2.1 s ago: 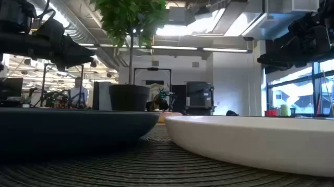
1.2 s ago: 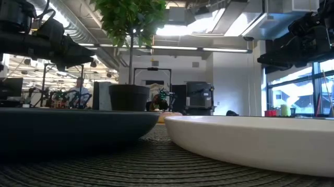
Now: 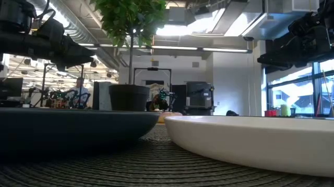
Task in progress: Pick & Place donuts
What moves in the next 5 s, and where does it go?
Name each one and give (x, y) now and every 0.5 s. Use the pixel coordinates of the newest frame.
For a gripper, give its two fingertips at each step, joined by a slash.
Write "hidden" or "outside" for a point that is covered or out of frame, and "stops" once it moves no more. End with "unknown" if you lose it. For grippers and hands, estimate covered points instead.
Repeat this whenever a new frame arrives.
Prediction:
robot's left gripper: (94, 60)/(95, 55) (94, 60)/(95, 55) (94, 60)/(95, 55) (94, 59)/(95, 53) (95, 60)/(93, 54) (95, 75)/(92, 72) stops
robot's right gripper: (260, 59)/(257, 61) (260, 59)/(257, 61) (261, 54)/(258, 58) (265, 54)/(257, 64) (265, 55)/(257, 63) (260, 56)/(256, 65) (265, 37)/(257, 50) (285, 53)/(274, 65) outside outside outside

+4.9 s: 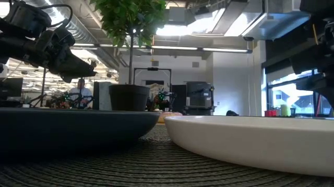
green frosted donut: hidden (312, 69) (290, 85) (268, 100) (246, 116) (244, 119) stops
dark chocolate donut with sprinkles: hidden hidden hidden hidden hidden hidden hidden hidden hidden (301, 85) (304, 102)
robot's right gripper: outside (302, 73)/(298, 74) (241, 96)/(237, 97) (241, 108)/(235, 109) (242, 108)/(229, 109) outside/(321, 53) outside outside outside (282, 84)/(271, 86) (296, 108)/(282, 110)

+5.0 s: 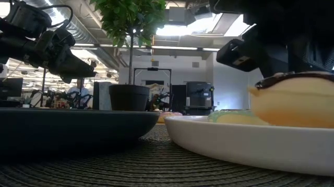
dark chocolate donut with sprinkles: (304, 102) (286, 122) (281, 124) stops
robot's left gripper: (96, 75)/(94, 71) (96, 75)/(94, 71) (98, 70)/(97, 64) (100, 62)/(99, 56) (99, 64)/(96, 50) (81, 60)/(75, 47) outside outside outside outside outside
robot's right gripper: (296, 108)/(282, 110) (290, 94)/(261, 99) (316, 36)/(292, 46) (282, 64)/(273, 68) (274, 70)/(268, 73) (259, 64)/(257, 66) (258, 62)/(255, 64) (254, 64)/(253, 66) stops

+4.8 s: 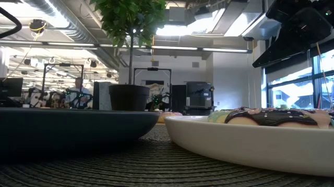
brown frosted donut: hidden hidden hidden (76, 91) (70, 108) (69, 109) (69, 117) stops
robot's left gripper: outside outside (13, 66)/(13, 66) (75, 91)/(75, 91) (72, 106)/(72, 106) (67, 106)/(67, 105) (59, 104)/(56, 102) outside outside outside outside

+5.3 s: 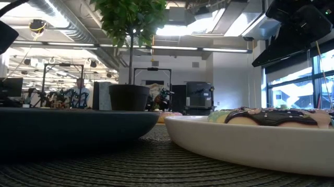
orange frosted donut: hidden hidden (17, 96) (17, 97) (18, 101) (19, 106) (21, 111) (20, 111) (19, 117) stops
robot's left gripper: outside outside outside (29, 96)/(29, 96) (16, 104)/(16, 104) (27, 108)/(27, 108) (27, 108)/(27, 108) (23, 108)/(23, 108) (23, 109)/(23, 107) (74, 81)/(76, 76) (111, 69)/(115, 67)
robot's right gripper: (255, 63)/(252, 65) (255, 63)/(252, 65) (255, 63)/(252, 65) (255, 63)/(252, 65) (255, 63)/(252, 65) (256, 64)/(253, 65) (256, 64)/(253, 65) (256, 64)/(253, 65) (256, 64)/(253, 65) (259, 76)/(257, 81) (257, 110)/(255, 110)

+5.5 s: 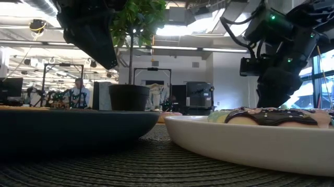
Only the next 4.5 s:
brown speckled donut: hidden hidden hidden (162, 109) (162, 117) (161, 122) stops
robot's left gripper: (112, 68)/(115, 66) (112, 68)/(115, 66) (113, 68)/(116, 66) (118, 69)/(121, 67) (126, 67)/(130, 65) (160, 86)/(164, 85) (162, 108)/(167, 108) (160, 109)/(168, 108) (154, 114)/(161, 114) (157, 119)/(161, 118)
robot's right gripper: (255, 122)/(254, 122) (256, 123)/(256, 123) (202, 74)/(202, 74) (164, 102)/(164, 102) (167, 105)/(166, 104) (225, 84)/(223, 86) (232, 68)/(231, 72) stops

